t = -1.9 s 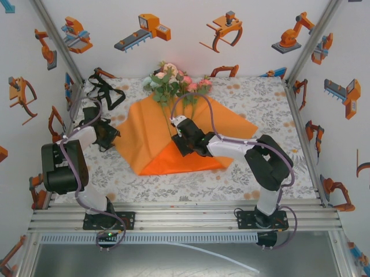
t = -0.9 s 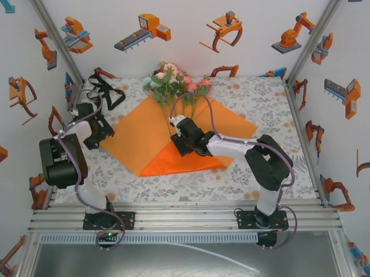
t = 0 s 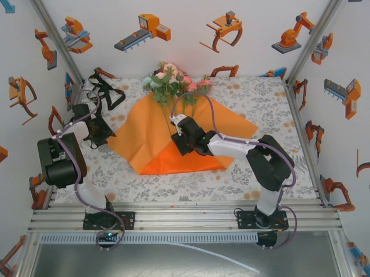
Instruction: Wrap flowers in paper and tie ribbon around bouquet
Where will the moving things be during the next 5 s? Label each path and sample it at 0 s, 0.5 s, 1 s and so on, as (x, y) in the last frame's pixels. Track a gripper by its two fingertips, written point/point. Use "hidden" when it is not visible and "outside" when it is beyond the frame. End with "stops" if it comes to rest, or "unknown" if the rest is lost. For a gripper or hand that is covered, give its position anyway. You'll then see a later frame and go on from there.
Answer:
orange wrapping paper: (179, 133) (179, 134) (185, 133) (190, 131) stops
robot's left gripper: (102, 135)/(109, 129) (101, 137)/(101, 137) (124, 103)/(124, 103) (135, 97)/(135, 97) (137, 92)/(137, 92) (136, 90)/(136, 90) (140, 96)/(140, 96) (138, 89)/(138, 89) (140, 92)/(140, 92) (125, 90)/(127, 77) (128, 99)/(136, 92)
robot's right gripper: (177, 141)/(185, 136) (177, 141)/(185, 136) (176, 139)/(185, 135) (171, 147)/(180, 144) (159, 156)/(167, 151) (152, 163)/(163, 153) (148, 154)/(161, 145) (149, 162)/(163, 152) (153, 150)/(160, 147) (160, 147)/(160, 147) (169, 144)/(174, 143)

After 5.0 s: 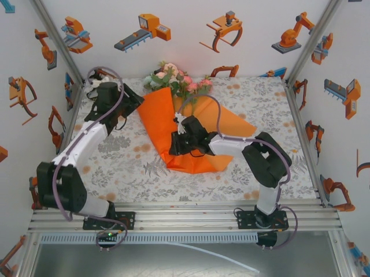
robot's left gripper: (128, 99)/(136, 92) (149, 119)/(153, 116) (136, 124)/(140, 121) (140, 137)/(143, 134) (145, 152)/(147, 147) (146, 148)/(147, 143) (145, 141)/(146, 136) (128, 135)/(130, 128) (148, 120)/(151, 115) (151, 122)/(153, 119) (145, 121)/(147, 118)
robot's right gripper: (169, 144)/(174, 143) (161, 151)/(170, 149) (158, 159)/(165, 156) (160, 158)/(165, 156) (163, 155)/(165, 155) (161, 161)/(168, 158) (151, 161)/(162, 155) (166, 160)/(166, 160) (169, 156)/(176, 157) (171, 157)/(178, 156) (157, 149)/(164, 148)

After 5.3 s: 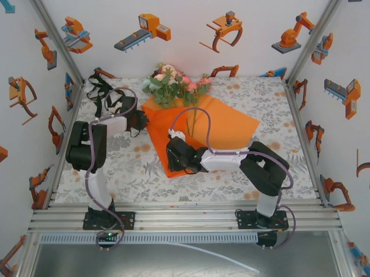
robot's left gripper: (139, 120)/(141, 116) (132, 111)/(135, 106) (140, 116)/(142, 113) (137, 102)/(141, 98) (156, 127)/(161, 125) (171, 145)/(176, 144) (175, 151)/(179, 150) stops
robot's right gripper: (168, 158)/(174, 157) (169, 161)/(175, 159) (160, 152)/(166, 150) (161, 157)/(169, 154) (189, 126)/(201, 126) (226, 145)/(244, 152) (218, 150)/(234, 156) (218, 147)/(230, 152) (227, 151)/(243, 160) (229, 150)/(236, 156) (233, 152)/(233, 152)

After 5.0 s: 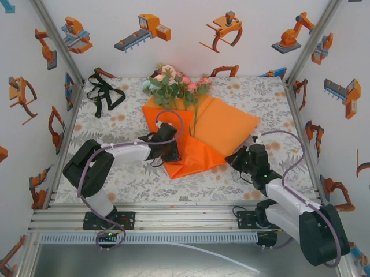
orange wrapping paper: (195, 131) (186, 126) (186, 125) (193, 125) (191, 128) (180, 123) (180, 126) (178, 126) (176, 128) (174, 130) (173, 131)
robot's left gripper: (175, 150)/(179, 149) (176, 149)/(180, 148) (176, 149)/(180, 148) (178, 147)/(182, 147) (179, 147)/(182, 146) (178, 147)/(181, 146) (170, 140)/(176, 138) (161, 142)/(165, 140) (166, 148)/(169, 146) (148, 141)/(153, 137) (153, 129)/(157, 125)
robot's right gripper: (232, 151)/(232, 151) (200, 132)/(200, 132) (196, 129)/(196, 129) (233, 146)/(233, 146) (211, 136)/(211, 136) (176, 138)/(176, 138) (181, 142)/(181, 142) (177, 141)/(177, 141) (171, 143)/(171, 143) (168, 148)/(168, 148) (166, 153)/(167, 152)

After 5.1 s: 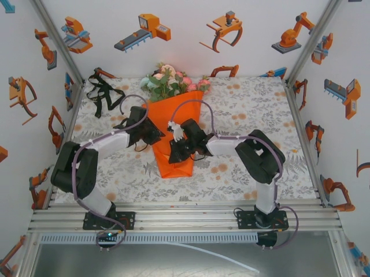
robot's left gripper: (154, 132)/(158, 128) (154, 139)/(157, 136) (151, 140)/(155, 137) (165, 143)/(169, 140) (166, 156)/(169, 154) (166, 156)/(169, 154) (165, 157)/(168, 156) (164, 158)/(167, 156) (160, 144)/(166, 139) (144, 119)/(150, 114) (107, 89)/(114, 85)
robot's right gripper: (166, 154)/(168, 153) (174, 147)/(176, 146) (180, 160)/(180, 160) (180, 160)/(180, 160) (189, 143)/(189, 143) (196, 123)/(196, 123) (201, 104)/(201, 105) (204, 92)/(205, 93) (198, 110)/(200, 110) (184, 127)/(187, 126) (192, 120)/(201, 119)

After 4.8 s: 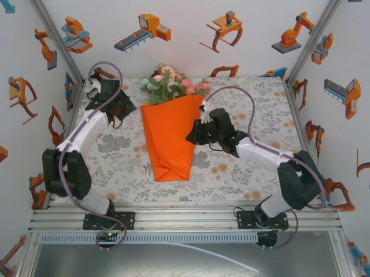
black ribbon: (104, 93) (104, 93) (104, 93) (104, 93) (118, 99) (131, 104) (145, 110) (155, 110) (187, 119) (184, 126) (184, 126)
robot's left gripper: (121, 105)/(128, 100) (95, 84)/(102, 81) (88, 93)/(96, 89) (95, 101)/(101, 99) (98, 99)/(98, 99) (125, 36)/(125, 36) (170, 50)/(170, 50) (144, 51)/(158, 51) (85, 91)/(96, 88) (93, 84)/(103, 80) (102, 79)/(114, 80)
robot's right gripper: (188, 129)/(191, 128) (196, 121)/(205, 119) (193, 124)/(202, 123) (192, 125)/(201, 124) (193, 124)/(201, 123) (193, 115)/(201, 112) (163, 88)/(174, 73) (208, 58)/(208, 58) (309, 78)/(309, 78) (288, 91)/(288, 91) (281, 86)/(281, 86)

